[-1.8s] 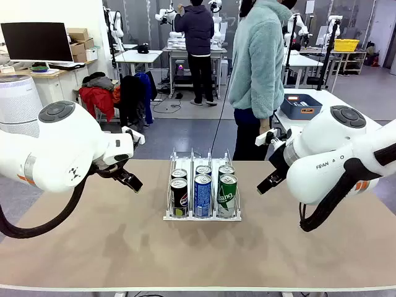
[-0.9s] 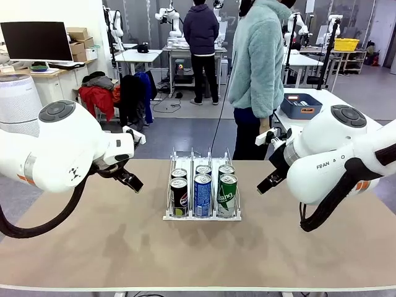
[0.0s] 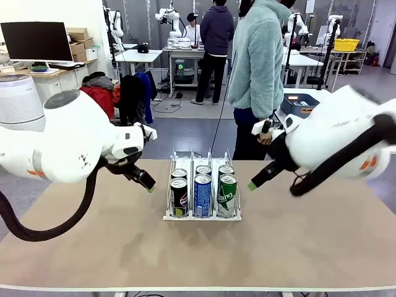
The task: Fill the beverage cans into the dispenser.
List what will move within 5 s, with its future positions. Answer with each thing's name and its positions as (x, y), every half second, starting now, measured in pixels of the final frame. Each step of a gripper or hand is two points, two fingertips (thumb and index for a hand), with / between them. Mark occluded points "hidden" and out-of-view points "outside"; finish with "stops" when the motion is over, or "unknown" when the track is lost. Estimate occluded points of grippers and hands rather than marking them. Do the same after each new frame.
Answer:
robot's left gripper: (151, 188)/(132, 176) (137, 159)/(123, 146) (116, 130)/(108, 117) (95, 103)/(86, 90) (99, 108)/(91, 95) (98, 108)/(91, 94) (101, 85)/(93, 72) (99, 71)/(90, 57) stops
robot's right gripper: (269, 174)/(251, 186) (286, 147)/(274, 158) (307, 108)/(298, 115) (329, 74)/(320, 79) (330, 75)/(321, 81) (330, 74)/(321, 81) (340, 64)/(334, 76) (350, 45)/(341, 60) (350, 42)/(340, 57) stops

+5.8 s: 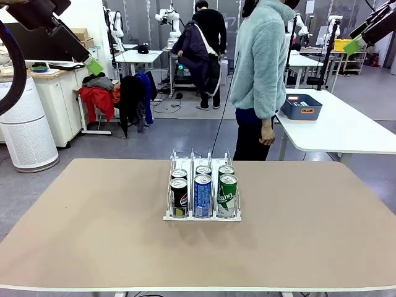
blue and white beverage can: (301, 106) (301, 106) (301, 106) (301, 106) hidden hidden (298, 90) (280, 93) (255, 99) hidden hidden
blue plastic bin: (301, 106) (301, 106) (301, 106) (301, 106) (301, 106) (300, 105) (295, 93) (282, 94) (262, 101) (224, 108) (199, 113)
hand on the left: (274, 142)/(269, 144) (274, 142)/(269, 144) (274, 141)/(269, 144) (274, 139)/(269, 142) (304, 113)/(302, 118) (308, 106)/(305, 113) (297, 95)/(293, 102) (270, 92)/(268, 100) (237, 93)/(235, 102) (193, 96)/(189, 105) (165, 98)/(160, 107)
hand on the right: outside outside outside outside outside (291, 92)/(296, 95) (294, 81)/(299, 85) (293, 82)/(299, 86) (284, 88)/(293, 92) (254, 95)/(260, 104) (235, 100)/(239, 113)

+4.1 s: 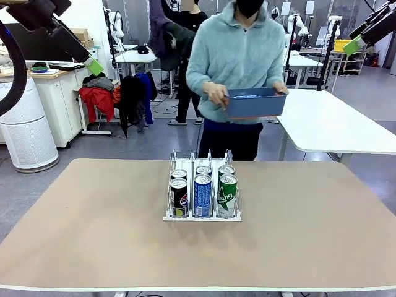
blue and white beverage can: (247, 101) hidden hidden hidden (191, 113) (193, 104) (195, 95) (183, 67) (138, 72) (118, 92) (121, 93)
blue plastic bin: (255, 103) (216, 109) (199, 113) (194, 116) (192, 118) (195, 116) (198, 113) (201, 110) (199, 108) (198, 110) (200, 111)
hand on the left: (228, 94)/(226, 104) (184, 96)/(180, 106) (164, 99)/(159, 108) (159, 102)/(154, 111) (158, 103)/(153, 112) (173, 99)/(168, 107) (188, 96)/(183, 103) (178, 72)/(182, 77) (145, 76)/(145, 87) (136, 94)/(126, 110) (138, 95)/(128, 112)
hand on the right: (277, 90)/(286, 95) (248, 97)/(254, 106) (234, 100)/(239, 114) (229, 102)/(236, 119) (225, 103)/(234, 122) (227, 100)/(235, 119) (229, 97)/(237, 117) (231, 93)/(239, 113) (229, 92)/(237, 111) (227, 93)/(236, 113) (231, 95)/(238, 116)

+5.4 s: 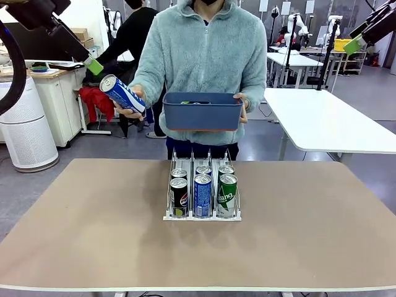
blue and white beverage can: (123, 95) (121, 95) (119, 94) (116, 93) (116, 92) (115, 90) stops
hand on the left: (142, 95)/(131, 113) (140, 96)/(130, 113) (138, 96)/(128, 113) (134, 94)/(124, 111) (133, 93)/(123, 109) (132, 91)/(122, 109) stops
robot's left gripper: (99, 71)/(90, 58) (105, 72)/(93, 58) (105, 78)/(92, 64) (108, 78)/(96, 65) (109, 79)/(97, 66) (112, 85)/(100, 72) (113, 91)/(100, 78) (113, 94)/(100, 81) (113, 93)/(100, 80) (113, 93)/(105, 84) (113, 90)/(105, 82)

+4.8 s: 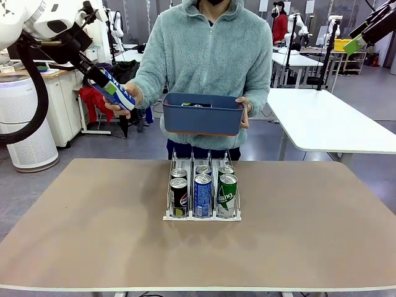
blue and white beverage can: (113, 89) (114, 89) (114, 88) (114, 88) (114, 89) (114, 90) (114, 90) (114, 90) (117, 93) (134, 113) (147, 128)
blue plastic bin: (204, 114) (204, 113) (204, 112) (204, 112) (203, 112) (199, 112) (199, 112) (202, 110) (205, 109) (207, 107) (208, 107)
hand on the left: (129, 91)/(119, 109) (129, 90)/(120, 108) (130, 90)/(121, 108) (130, 90)/(121, 108) (131, 89)/(118, 109) (138, 86)/(117, 113) (158, 95)/(159, 120) (162, 93)/(163, 117) (166, 92)/(166, 115) (168, 91)/(169, 114) (169, 91)/(170, 114)
hand on the right: (236, 100)/(242, 124) (237, 99)/(242, 122) (237, 98)/(242, 121) (237, 99)/(242, 122) (236, 99)/(242, 122) (232, 98)/(239, 121) (232, 94)/(239, 117) (239, 93)/(242, 115) (242, 93)/(245, 114) stops
robot's left gripper: (111, 89)/(109, 86) (113, 90)/(105, 82) (115, 90)/(106, 82) (115, 90)/(106, 82) (115, 90)/(106, 82) (115, 90)/(107, 82) (115, 90)/(107, 82) (115, 90)/(107, 82) (117, 92)/(108, 85) (139, 106)/(128, 99) (161, 133)/(149, 125)

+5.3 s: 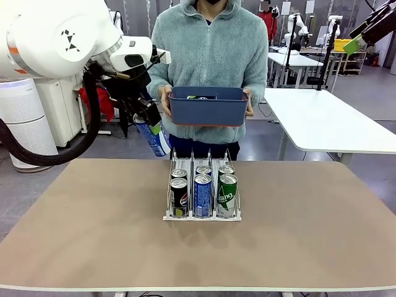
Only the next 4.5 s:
blue and white beverage can: (152, 134) (151, 134) (176, 149) (197, 170) (207, 189) (206, 191) (202, 191) (203, 188) (201, 187) (198, 188)
blue and white beverage can: (202, 196) (202, 196) (202, 196) (202, 196) (202, 196) (202, 196) (202, 196) (202, 192) (202, 188) (202, 185)
blue and white beverage can: (203, 185) (203, 185) (203, 185) (203, 185) hidden hidden hidden hidden (203, 176) (203, 176)
robot's left gripper: (157, 131)/(145, 123) (156, 132)/(143, 124) (178, 140)/(162, 132) (208, 167)/(192, 158) (216, 193)/(202, 182) (215, 193)/(201, 182) (209, 189)/(196, 179) (211, 187)/(199, 177) (207, 185)/(196, 176) (202, 186)/(190, 176)

